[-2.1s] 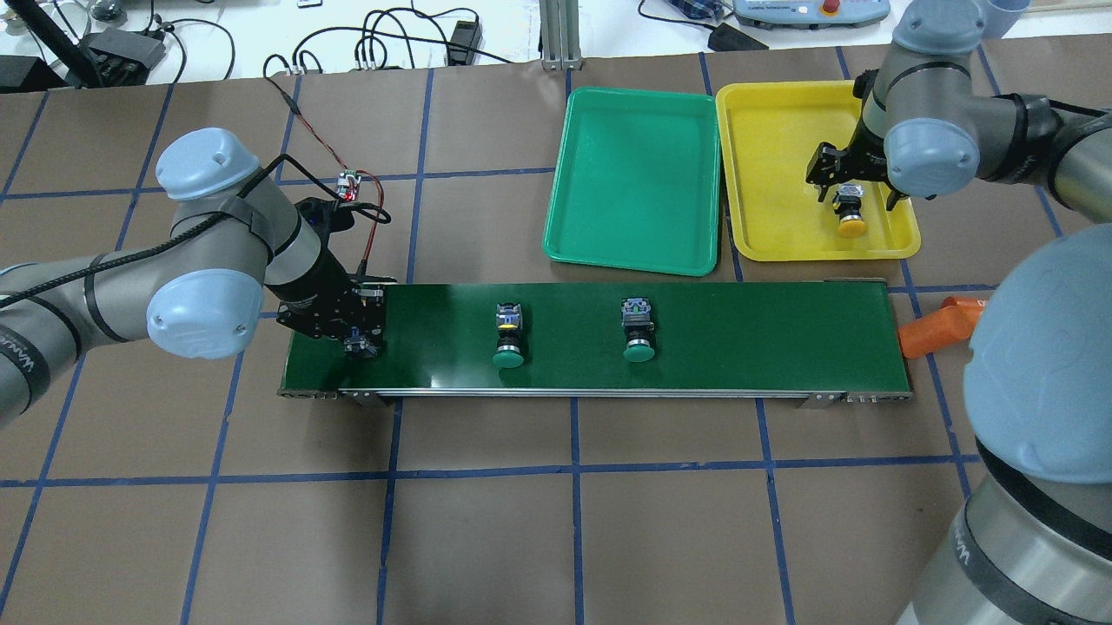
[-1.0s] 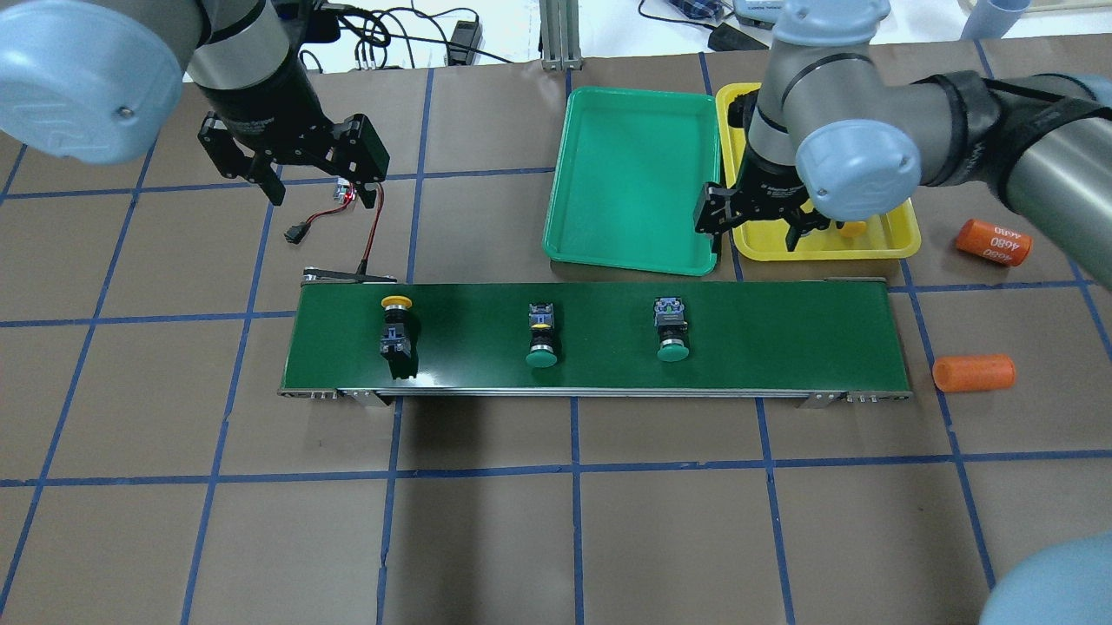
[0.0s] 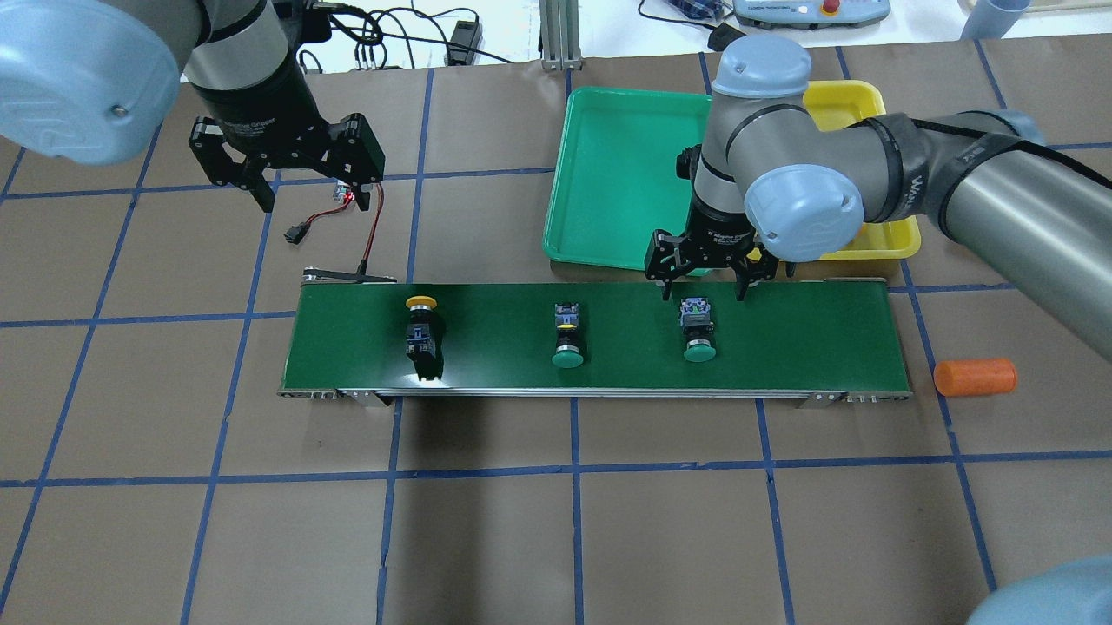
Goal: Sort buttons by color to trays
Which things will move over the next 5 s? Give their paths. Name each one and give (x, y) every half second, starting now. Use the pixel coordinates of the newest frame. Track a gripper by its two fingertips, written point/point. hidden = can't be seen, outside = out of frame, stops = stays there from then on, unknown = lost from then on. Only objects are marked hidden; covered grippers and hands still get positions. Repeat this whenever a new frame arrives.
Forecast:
yellow-capped push button: (420, 330) (432, 329) (443, 329) (457, 328) (474, 328) (486, 328) (504, 328) (517, 328) (531, 328) (544, 328) (560, 328)
green-capped push button: (697, 330) (706, 308) (716, 285) (715, 252) (689, 201) (684, 212) (679, 220) stops
green-capped push button with yellow stripe: (568, 335) (580, 335) (591, 335) (604, 335) (622, 335) (634, 335) (652, 335) (666, 335) (681, 335) (695, 335) (710, 330)
robot's left gripper: (276, 207)/(363, 204) (280, 222)/(365, 219) (289, 228)/(372, 222) (282, 219)/(366, 213) (283, 224)/(367, 216) (280, 221)/(365, 212) (276, 216)/(362, 206) stops
robot's right gripper: (671, 294)/(737, 294) (687, 325)/(736, 325) (708, 302)/(738, 301) (697, 198)/(727, 198) (676, 199)/(704, 199) (666, 202)/(713, 201) (687, 199)/(754, 199) (707, 274)/(780, 274) (687, 296)/(757, 299) (678, 307)/(745, 310) (690, 322)/(737, 324)

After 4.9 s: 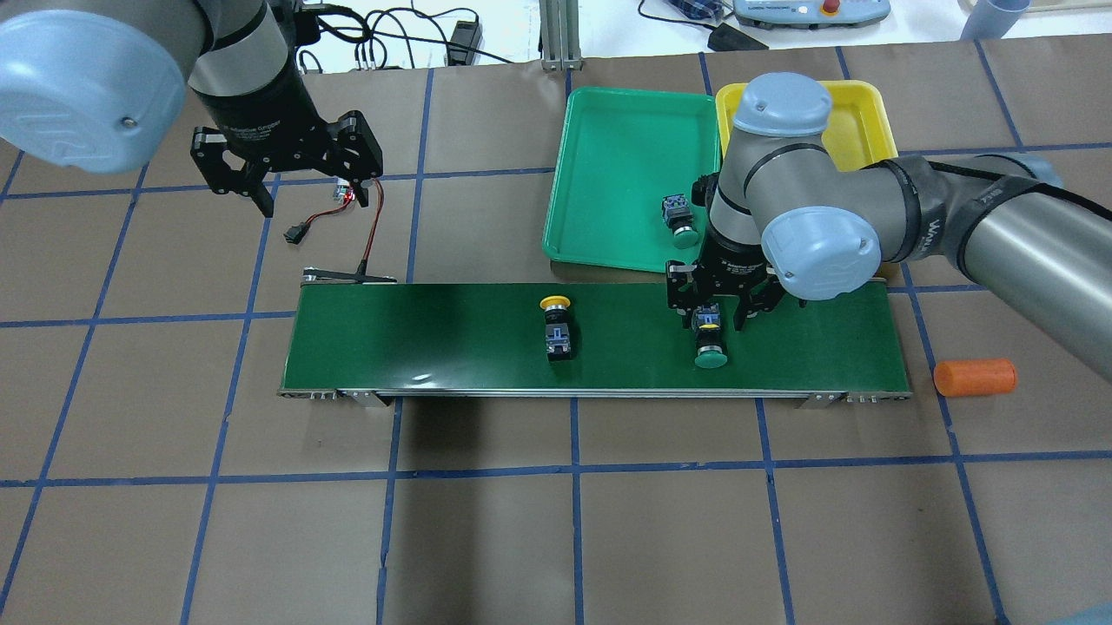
yellow-capped push button: (558, 328) (570, 328) (583, 328) (596, 328) (609, 328) (622, 328) (636, 328) (649, 328) (663, 328) (674, 328) (689, 328)
green-capped push button with yellow stripe: (709, 337) (713, 287) (705, 233) (674, 207) (652, 214) stops
robot's right gripper: (687, 320)/(739, 322) (704, 310)/(728, 311) (695, 210)/(719, 211) (656, 193)/(677, 193) (640, 189)/(677, 189) (676, 181)/(741, 186) (703, 238)/(775, 244) (679, 273)/(749, 275) (666, 292)/(735, 292) (652, 308)/(720, 307) (661, 325)/(714, 323)

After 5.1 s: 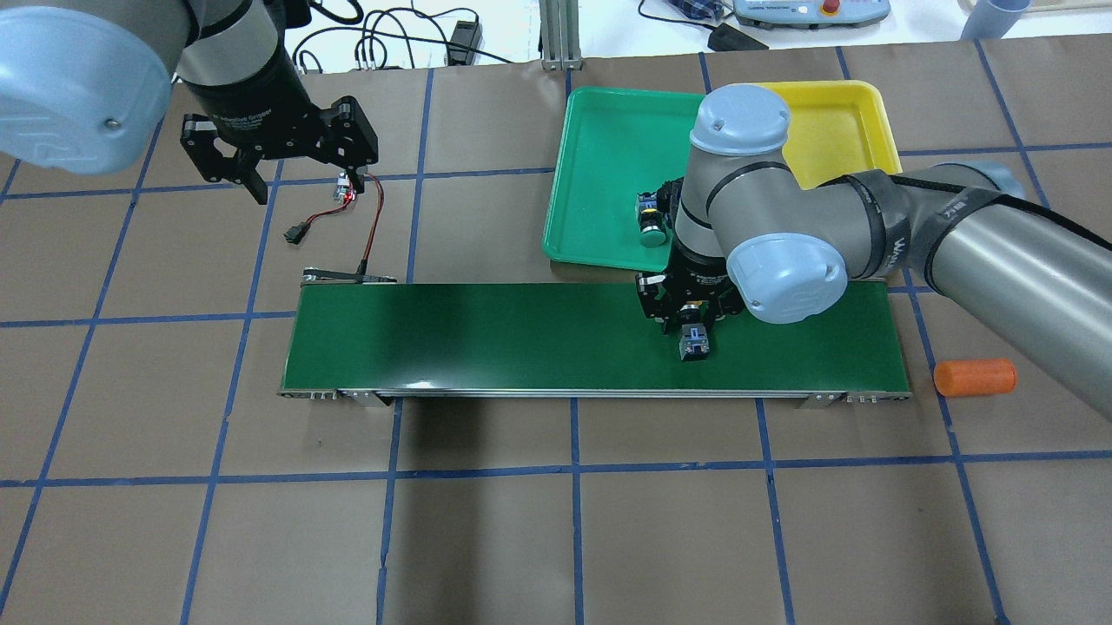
yellow-capped push button: (692, 328) (714, 290) (781, 206) (828, 177) (811, 208) stops
robot's right gripper: (667, 327)/(709, 326) (698, 299)/(722, 298) (772, 198)/(797, 198) (818, 177)/(842, 176) (816, 190)/(841, 189) (804, 180)/(871, 178) (835, 187)/(922, 185) (827, 252)/(925, 250) (787, 265)/(882, 259) (818, 262)/(915, 262) (810, 273)/(907, 272)

